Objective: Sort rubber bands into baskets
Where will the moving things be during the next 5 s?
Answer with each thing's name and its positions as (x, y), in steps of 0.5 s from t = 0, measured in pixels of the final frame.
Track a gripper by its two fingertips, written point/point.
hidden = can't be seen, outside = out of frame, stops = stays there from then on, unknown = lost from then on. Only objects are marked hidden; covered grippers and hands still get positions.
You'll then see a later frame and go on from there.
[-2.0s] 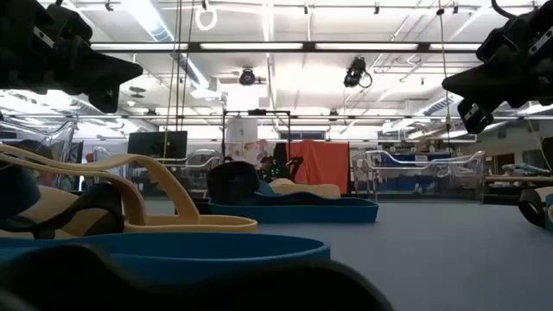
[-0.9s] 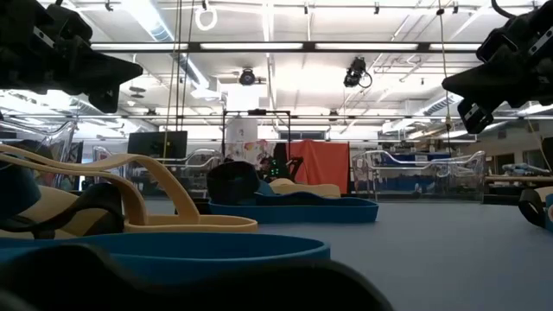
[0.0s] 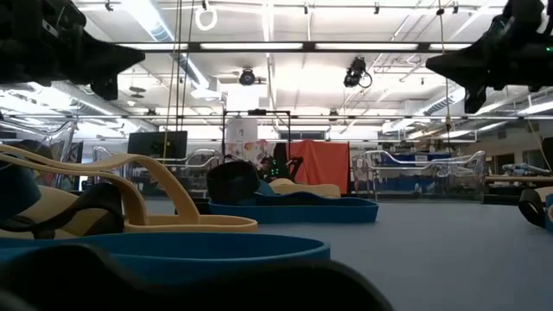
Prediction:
robot's left gripper: (142, 53)/(142, 53) (143, 53)/(142, 53) (150, 65)/(150, 64) (169, 85)/(170, 83) (194, 100)/(195, 99) (201, 87)/(202, 85) (199, 100)/(201, 99) (202, 120)/(204, 119) (206, 139)/(208, 138) stops
robot's right gripper: (426, 63)/(425, 64) (418, 83)/(419, 87) (377, 89)/(384, 95) (327, 122)/(333, 124) (294, 161)/(299, 162) (302, 187)/(306, 186) (303, 195)/(306, 194) (306, 163)/(307, 163) (304, 199)/(308, 198) (306, 186)/(306, 186) (341, 112)/(341, 112)

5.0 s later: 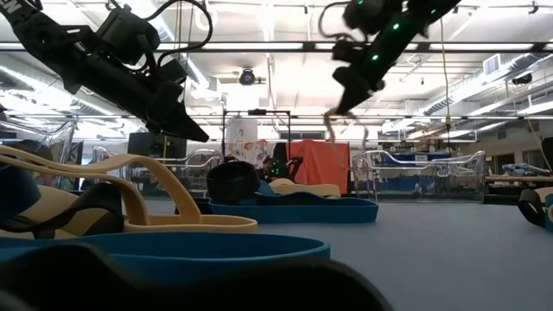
tan rubber band: (346, 141) (384, 149) (388, 166) (384, 184) (385, 187) stops
tan rubber band: hidden hidden hidden hidden hidden hidden hidden (311, 181) (346, 147) (391, 137) (409, 183)
robot's right gripper: (341, 112)/(341, 112) (380, 114)/(380, 114) (387, 136)/(388, 136) (375, 136)/(382, 135) (321, 154)/(325, 152) (301, 180)/(304, 175) (299, 195)/(300, 190) (306, 182)/(306, 181) (344, 115)/(344, 115) (388, 108)/(388, 108) (401, 142)/(404, 140)

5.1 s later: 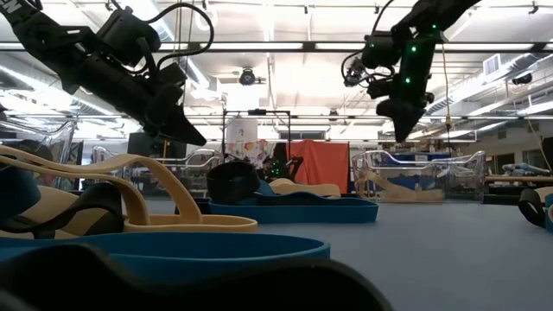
tan rubber band: hidden hidden hidden hidden hidden (291, 177) (326, 129) (367, 130) (406, 147) (403, 173) (402, 189)
black rubber band: hidden hidden hidden hidden hidden hidden (322, 167) (331, 180) (342, 196) stops
robot's right gripper: (397, 142)/(401, 140) (344, 123)/(350, 125) (305, 144)/(312, 148) (286, 189)/(295, 192) (282, 191)/(287, 193) (288, 177)/(289, 177) (332, 105)/(333, 105) (377, 76)/(377, 76) (398, 119)/(400, 118) (377, 123)/(384, 123) (335, 114)/(335, 122)

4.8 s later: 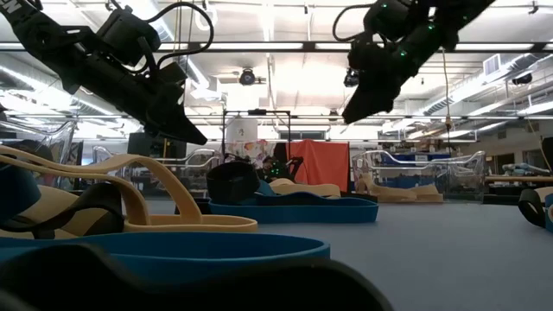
tan rubber band: (304, 189) (305, 189) (306, 189) (311, 177) (330, 117) (378, 130) (402, 171) (409, 189) stops
robot's left gripper: (204, 142)/(206, 142) (206, 141)/(207, 140) (208, 136)/(210, 135) (215, 122)/(217, 121) (213, 127)/(214, 127) (211, 130)/(212, 130) (215, 123)/(216, 123) (205, 122)/(208, 123) (217, 118)/(218, 117) (199, 92)/(196, 86) (175, 135)/(168, 128)
robot's right gripper: (342, 116)/(344, 122) (332, 148)/(331, 152) (327, 192)/(323, 195) (321, 186)/(321, 187) (325, 97)/(325, 97) (384, 108)/(384, 108) (395, 143)/(397, 143) (372, 141)/(379, 144) (342, 93)/(345, 102) (324, 108)/(327, 121) (334, 138)/(335, 151)

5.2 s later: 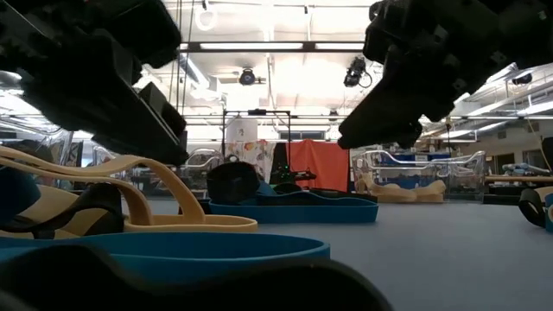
tan rubber band: (173, 222) (165, 221) (167, 220) (163, 219) (158, 217) (162, 219) (162, 219) (171, 195) (223, 179) (242, 179) (283, 162)
tan rubber band: (97, 184) (116, 202) (112, 212) (108, 213) (104, 213) (106, 214) (106, 214) (108, 214) (111, 217) (130, 215) (128, 219)
robot's left gripper: (182, 161)/(172, 153) (151, 241)/(140, 237) (165, 224)/(151, 221) (195, 205)/(169, 196) (184, 221)/(170, 220) (193, 194)/(179, 190) (171, 227)/(161, 229) (237, 175)/(237, 175) (292, 137)/(292, 137) (299, 132)/(299, 132) (287, 137)/(290, 132)
robot's right gripper: (341, 135)/(340, 147) (348, 144)/(346, 154) (346, 144)/(345, 154) (347, 145)/(345, 154) (347, 145)/(345, 154) (348, 145)/(346, 154) (348, 145)/(346, 154) (325, 102)/(323, 114) (315, 110)/(312, 130) (306, 131)/(303, 143) (315, 115)/(315, 116)

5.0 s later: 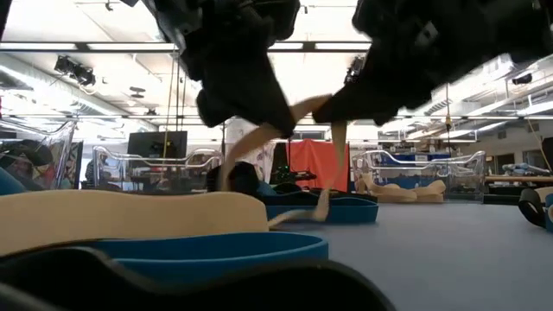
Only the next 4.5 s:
tan rubber band: (283, 162) (364, 92) (388, 112) (413, 162) (408, 177) (413, 186) stops
robot's left gripper: (287, 137)/(290, 132) (264, 153)/(266, 149) (264, 155)/(265, 151) (233, 186)/(234, 184) (226, 173)/(226, 169) (203, 162)/(203, 156) (216, 205)/(216, 202) (233, 238)/(233, 236) (259, 201)/(260, 199) (242, 196)/(243, 193)
robot's right gripper: (315, 115)/(315, 116) (366, 69)/(366, 69) (394, 97)/(395, 97) (399, 146)/(403, 144) (397, 140)/(408, 134) (381, 123)/(395, 122) (375, 110)/(386, 111) (378, 100)/(387, 104) stops

